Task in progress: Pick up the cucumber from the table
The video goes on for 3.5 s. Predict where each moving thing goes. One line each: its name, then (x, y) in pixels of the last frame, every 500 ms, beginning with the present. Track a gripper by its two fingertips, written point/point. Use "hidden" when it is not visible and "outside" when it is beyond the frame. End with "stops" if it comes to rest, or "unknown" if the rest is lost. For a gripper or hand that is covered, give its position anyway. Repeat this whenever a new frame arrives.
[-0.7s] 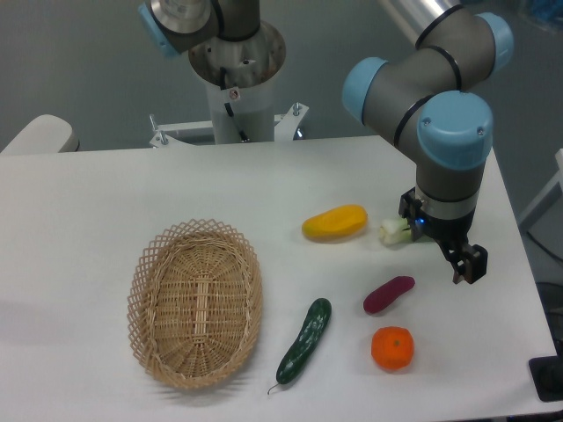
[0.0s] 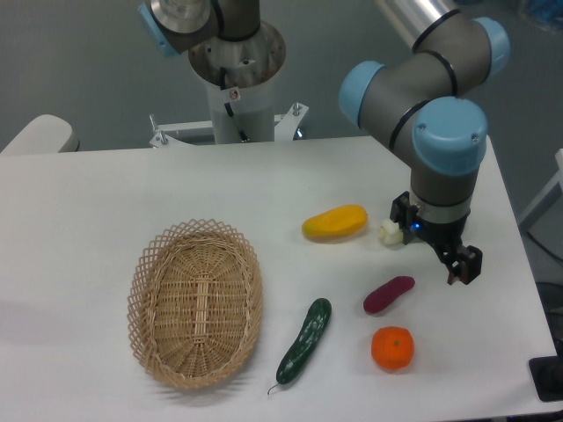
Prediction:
dark green cucumber: (304, 341) (304, 341) (304, 341) (304, 341) (304, 341) (306, 342) (326, 333) (370, 290)
gripper: (455, 276)/(414, 240) (406, 300)/(358, 275) (357, 324)/(312, 303) (339, 335)/(296, 313) (335, 341)/(293, 319) (320, 338)/(308, 331) (332, 335)/(322, 329) (388, 281)/(377, 274)

